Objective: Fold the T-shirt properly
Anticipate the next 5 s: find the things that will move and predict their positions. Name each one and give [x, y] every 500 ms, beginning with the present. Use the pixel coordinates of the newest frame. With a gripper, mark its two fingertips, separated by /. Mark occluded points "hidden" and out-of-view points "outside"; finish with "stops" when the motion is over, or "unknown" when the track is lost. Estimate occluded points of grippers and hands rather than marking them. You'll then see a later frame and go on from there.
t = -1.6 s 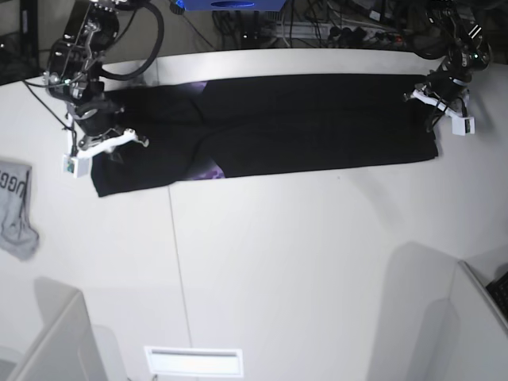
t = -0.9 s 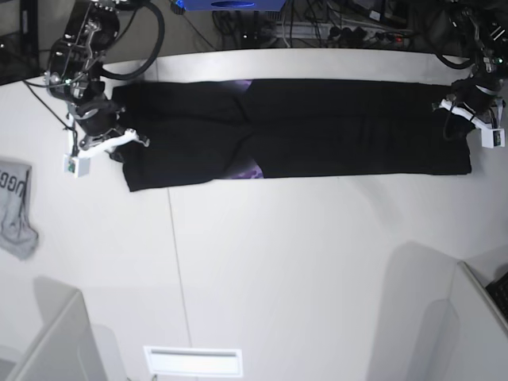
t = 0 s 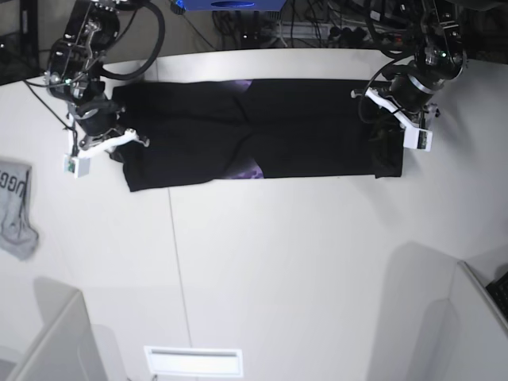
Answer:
black T-shirt with orange and purple print: [262, 132] [253, 132] [244, 132] [240, 132] [240, 132] [240, 132] [240, 132] [240, 132] [240, 132] [238, 136] [239, 139]
robot's left gripper: [370, 139]/[367, 138] [323, 143]/[320, 142] [277, 147]/[274, 146] [271, 147]/[268, 146] [271, 146]/[268, 146] [251, 144]/[216, 128] [318, 145]/[318, 145] [404, 133]/[404, 133] [380, 137]/[380, 137] [347, 161]/[346, 161] [333, 163]/[333, 163]
robot's right gripper: [121, 165]/[121, 165] [121, 165]/[121, 165] [121, 165]/[121, 165] [121, 166]/[121, 165] [123, 164]/[122, 163] [123, 165]/[122, 164] [135, 158]/[127, 154] [147, 166]/[120, 156] [159, 146]/[133, 138] [158, 143]/[150, 140] [154, 154]/[150, 154]

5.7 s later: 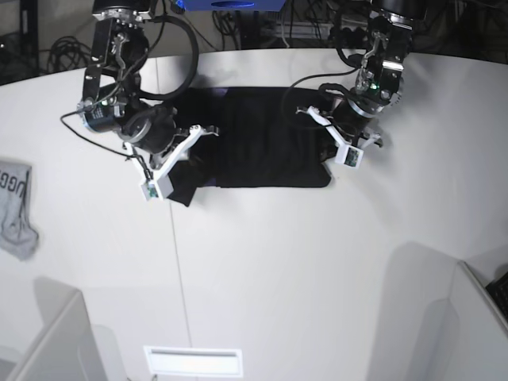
black T-shirt with orange and purple print: [245, 139] [252, 140] [259, 141] [268, 138] [274, 137] [274, 137] [278, 136] [283, 133] stops
robot's left gripper: [314, 154]/[314, 154] [312, 154]/[312, 154] [311, 150]/[310, 150] [311, 148]/[311, 148] [318, 145]/[318, 145] [381, 129]/[381, 129] [398, 121]/[397, 121] [398, 116]/[397, 116] [373, 121]/[373, 121] [357, 146]/[328, 136] [329, 151]/[301, 146]
robot's right gripper: [203, 167]/[199, 167] [210, 182]/[207, 182] [264, 161]/[261, 162] [289, 148]/[286, 149] [298, 147]/[294, 148] [295, 151]/[276, 152] [322, 151]/[300, 154] [384, 138]/[363, 149] [279, 185]/[279, 185] [215, 165]/[215, 165] [212, 160]/[211, 160]

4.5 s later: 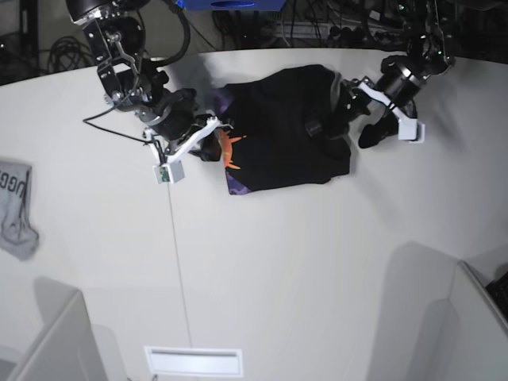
black T-shirt with orange and purple print: [283, 131] [282, 131] [268, 137] [256, 134] [244, 131] [233, 128] [241, 132] [244, 135] stops
robot's left gripper: [357, 146]/[328, 136] [329, 151]/[301, 146] [293, 163]/[287, 162] [261, 172]/[257, 166] [237, 157]/[238, 149] [216, 150]/[218, 142] [221, 160]/[224, 148] [194, 228]/[193, 194] [316, 197]/[315, 197] [369, 98]/[369, 98] [384, 18]/[383, 18]
robot's right gripper: [215, 165]/[215, 165] [212, 160]/[211, 160] [144, 151]/[144, 151] [93, 129]/[93, 129] [90, 111]/[90, 111] [96, 109]/[96, 109] [96, 113]/[96, 113] [106, 115]/[106, 115] [111, 115]/[110, 115] [116, 101]/[116, 101] [114, 32]/[114, 32]

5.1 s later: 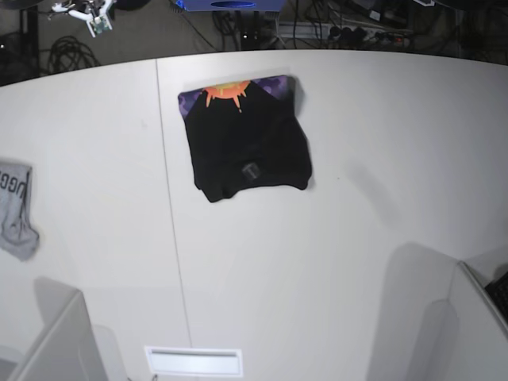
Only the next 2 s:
robot's left gripper: [385, 7]/[385, 7] outside outside outside outside
robot's right gripper: [111, 24]/[111, 24] outside outside outside outside

